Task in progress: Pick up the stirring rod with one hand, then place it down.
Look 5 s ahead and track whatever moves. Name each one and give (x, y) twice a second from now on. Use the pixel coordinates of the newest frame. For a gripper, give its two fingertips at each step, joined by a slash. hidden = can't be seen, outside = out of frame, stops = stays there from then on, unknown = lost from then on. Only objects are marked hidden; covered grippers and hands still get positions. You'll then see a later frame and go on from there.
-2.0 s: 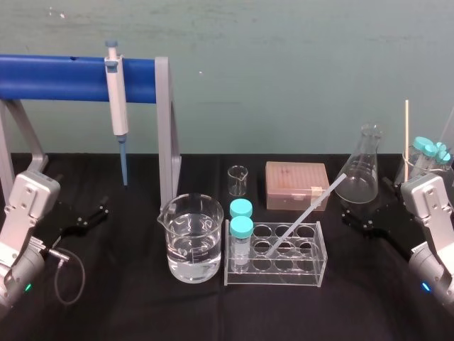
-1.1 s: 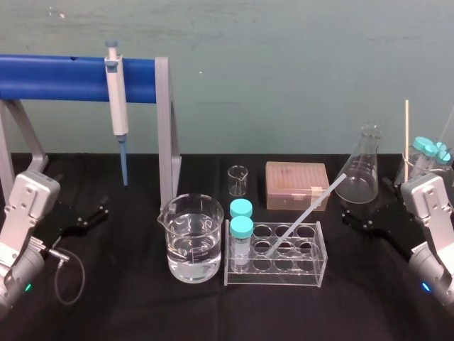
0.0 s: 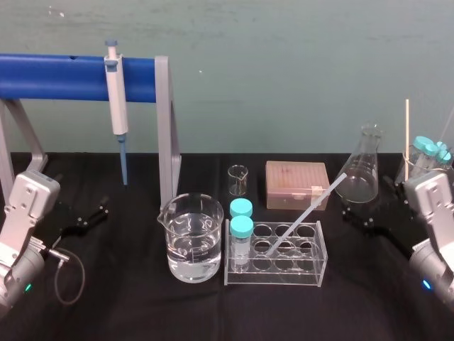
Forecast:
translucent white stirring rod: (306, 215) (306, 215) (306, 215) (306, 215) (306, 215) (306, 215) (306, 215) (305, 212) (305, 208) (307, 187) (309, 162)
robot's right gripper: (342, 199)/(381, 180) (338, 197)/(375, 185) (319, 219)/(352, 206) (306, 193)/(336, 185) (294, 196)/(324, 189) (295, 197)/(323, 189) (301, 195)/(317, 191) (310, 194)/(313, 194) (308, 187)/(311, 186) (287, 187)/(290, 186) (290, 175)/(293, 173)

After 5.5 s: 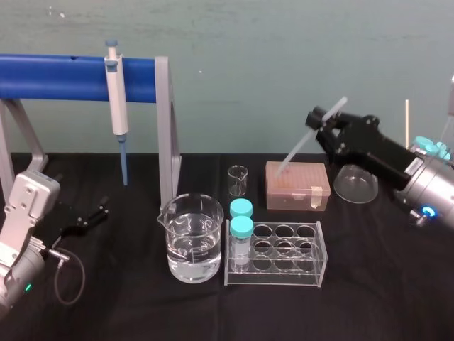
translucent white stirring rod: (311, 136) (318, 131) (320, 131) (320, 134) (319, 138) (319, 141) (319, 142) (321, 143) (321, 145) stops
robot's right gripper: (307, 115)/(311, 113) (318, 106)/(321, 104) (316, 111)/(320, 109) (315, 113)/(318, 111) (315, 118)/(318, 116) (315, 121)/(318, 119) (315, 122)/(318, 120) (316, 123)/(319, 120) (316, 125)/(319, 122) (318, 126)/(321, 124) (318, 127)/(322, 125)

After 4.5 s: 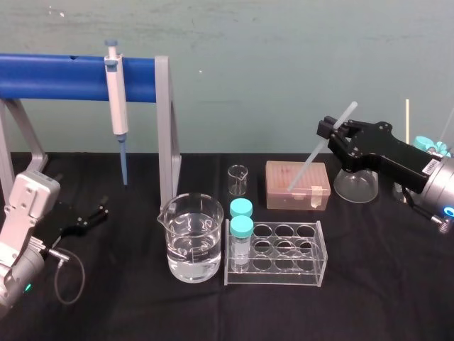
translucent white stirring rod: (322, 146) (323, 148) (323, 148) (323, 150) (319, 155) (312, 173) (306, 183) (300, 188) (296, 198) (295, 205) (295, 208)
robot's right gripper: (318, 126)/(321, 124) (318, 127)/(322, 125) (319, 128)/(322, 126) (318, 129)/(321, 127) (314, 134)/(317, 132) (306, 154)/(309, 151) (298, 164)/(301, 162) (292, 169)/(294, 166) (287, 180)/(289, 177) (287, 188)/(289, 185) (286, 190)/(289, 188)

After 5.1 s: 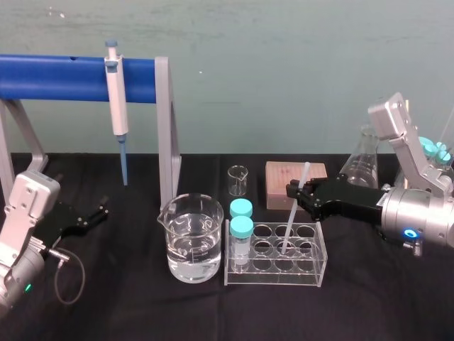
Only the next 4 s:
translucent white stirring rod: (295, 208) (295, 207) (297, 214) (299, 212) (302, 213) (305, 214) (306, 218) stops
robot's right gripper: (286, 190)/(289, 188) (286, 190)/(289, 187) (278, 194)/(291, 182) (272, 199)/(297, 177) (274, 196)/(301, 174) (286, 203)/(313, 183) (304, 214)/(334, 194) (323, 224)/(354, 206) (359, 208)/(397, 192)

